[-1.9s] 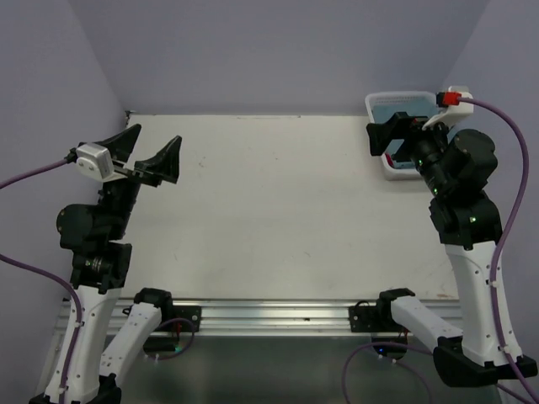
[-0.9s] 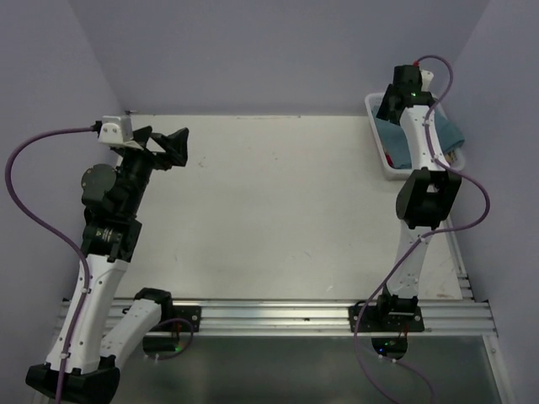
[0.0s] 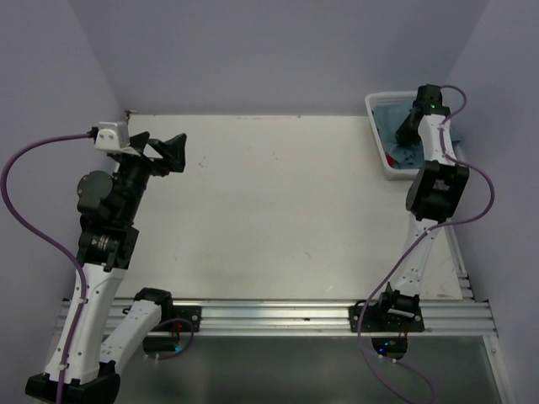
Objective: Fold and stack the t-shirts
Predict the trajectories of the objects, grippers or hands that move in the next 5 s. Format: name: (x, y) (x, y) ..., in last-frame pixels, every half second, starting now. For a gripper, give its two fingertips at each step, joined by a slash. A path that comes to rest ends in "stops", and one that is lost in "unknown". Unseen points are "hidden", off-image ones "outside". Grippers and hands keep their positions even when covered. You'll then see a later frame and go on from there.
blue t-shirt: (413, 136) (401, 141) (351, 144) (308, 172) (290, 209) (289, 218) stops
white plastic basket: (414, 136) (406, 148) (408, 149) (408, 149) (408, 149) (408, 149) (410, 148) (415, 141) stops
robot's left gripper: (148, 132)/(183, 134) (153, 133)/(186, 136) (158, 134)/(190, 137) (157, 134)/(190, 137) (160, 136)/(192, 139) (172, 137)/(202, 143) (176, 143)/(205, 148) (212, 164)/(237, 171) (259, 203)/(275, 226) (276, 220)/(287, 247) (287, 226)/(294, 247)
robot's right gripper: (399, 144)/(399, 144) (405, 127)/(405, 127) (370, 110)/(370, 110) (316, 147)/(316, 147) (290, 166)/(302, 157) (326, 149)/(326, 149) (364, 168)/(364, 168) (376, 155)/(376, 155) (378, 152)/(378, 152) (367, 153)/(378, 158) (367, 145)/(379, 149)

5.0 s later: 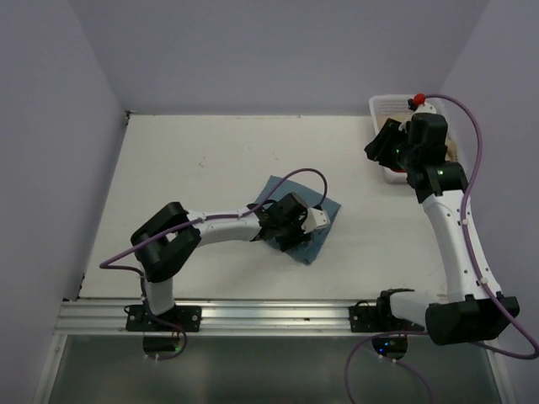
blue t-shirt: (292, 218) (314, 194) (301, 190) (286, 226) (286, 226) (286, 226) (286, 226) (286, 226) (291, 224) (302, 235) (293, 230)
robot's left gripper: (289, 228)/(294, 244) (306, 184)/(306, 184) (300, 155)/(304, 159) (296, 137)/(300, 140) (302, 208)/(309, 219) (281, 231)/(291, 234) (275, 239)/(284, 238) (271, 250)/(279, 247) (287, 244)/(287, 244) (311, 254)/(311, 254) (287, 193)/(287, 193)
robot's right gripper: (367, 147)/(378, 151) (366, 167)/(375, 170) (350, 179)/(358, 182) (326, 191)/(332, 194) (328, 193)/(334, 195) (329, 191)/(336, 193) (329, 193)/(336, 195) (329, 193)/(336, 196) (329, 193)/(336, 196) (330, 193)/(336, 195) (332, 189)/(339, 192)

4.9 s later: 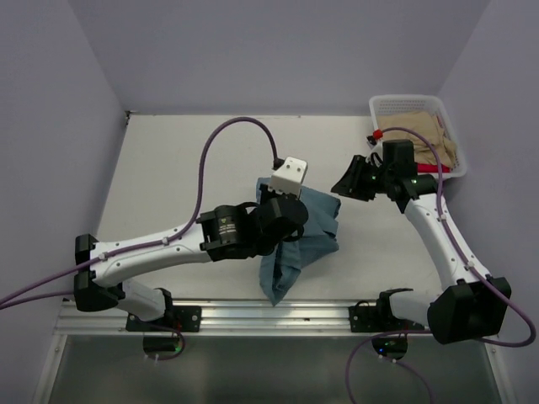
blue t-shirt: (294, 234) (288, 202) (283, 194) (275, 199) (272, 202) (267, 206) (259, 210) (254, 212) stops
robot's left gripper: (288, 197)/(288, 197) (255, 132)/(255, 132) (240, 126)/(240, 126) (229, 143)/(229, 143) (220, 156)/(220, 156) (209, 175)/(209, 175) (201, 179)/(202, 179) (180, 196)/(198, 188) (188, 188)/(210, 179) (201, 201)/(219, 194) (196, 210)/(214, 203)
robot's right gripper: (333, 189)/(339, 192) (327, 191)/(333, 193) (310, 196)/(323, 201) (307, 182)/(318, 185) (312, 182)/(312, 182) (319, 201)/(319, 201) (332, 209)/(332, 209) (331, 211)/(331, 211) (329, 215)/(329, 215) stops

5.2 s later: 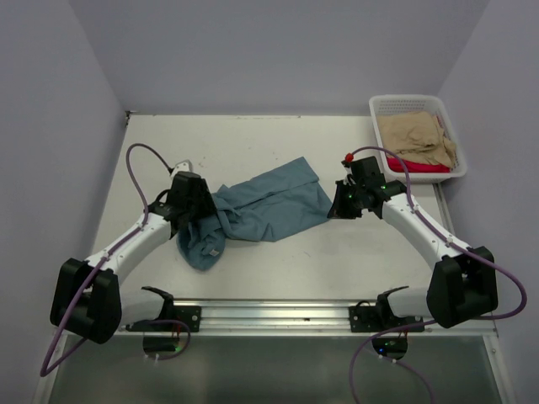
robot's left gripper: (197, 212)/(213, 206) (202, 209)/(210, 206) (204, 205)/(204, 205) (205, 196)/(205, 196) (204, 197)/(204, 197) (204, 198)/(204, 198) (202, 188)/(202, 188) stops
robot's right gripper: (329, 216)/(329, 216) (329, 216)/(329, 216) (328, 215)/(328, 215) (312, 177)/(322, 179) (311, 176)/(320, 178) (315, 177)/(315, 177) (326, 160)/(326, 160) (325, 169)/(325, 169) (322, 170)/(324, 171) stops

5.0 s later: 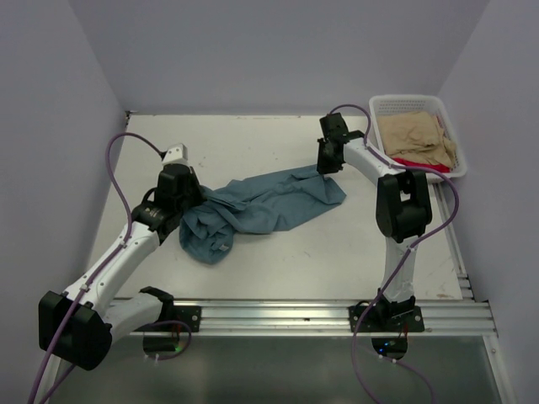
blue t-shirt: (258, 209) (258, 209) (258, 209) (258, 208) (260, 201) (256, 194) (252, 205) (249, 207) (262, 221) (275, 237) (271, 202)
robot's left gripper: (202, 189)/(202, 189) (202, 189)/(202, 189) (203, 189)/(203, 189) (203, 189)/(203, 189) (196, 170)/(196, 170) (149, 120)/(149, 120) (106, 116)/(106, 116) (98, 95)/(98, 95) (100, 123)/(100, 123) (90, 133)/(90, 133) (151, 82)/(151, 82)
robot's right gripper: (321, 171)/(324, 172) (322, 173)/(325, 173) (322, 172)/(329, 172) (326, 173)/(326, 173) (334, 154)/(334, 154) (375, 133)/(375, 133) (423, 137)/(423, 137) (440, 123)/(440, 123) (467, 130)/(467, 130) (499, 133)/(499, 133) (388, 115)/(388, 115)

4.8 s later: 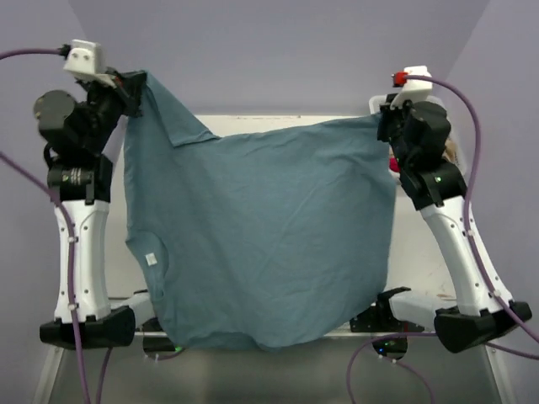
blue t-shirt: (256, 226) (303, 152) (275, 296) (273, 247) (261, 219) (259, 215) stops
robot's left gripper: (141, 71)/(141, 71) (64, 156)/(64, 156) (49, 190)/(49, 190) (150, 125)/(150, 125) (163, 137)/(163, 137) (168, 129)/(168, 129) (170, 115)/(172, 115) (157, 105)/(183, 99) (197, 147)/(197, 147) (199, 164)/(199, 164) (206, 183)/(206, 183)
robot's right gripper: (388, 108)/(388, 108) (523, 165)/(523, 165) (527, 171)/(527, 171) (382, 131)/(382, 131) (360, 145)/(360, 145) (356, 131)/(356, 131) (355, 126)/(356, 127) (345, 112)/(363, 116) (354, 130)/(354, 130) (345, 156)/(345, 156) (343, 158)/(343, 158)

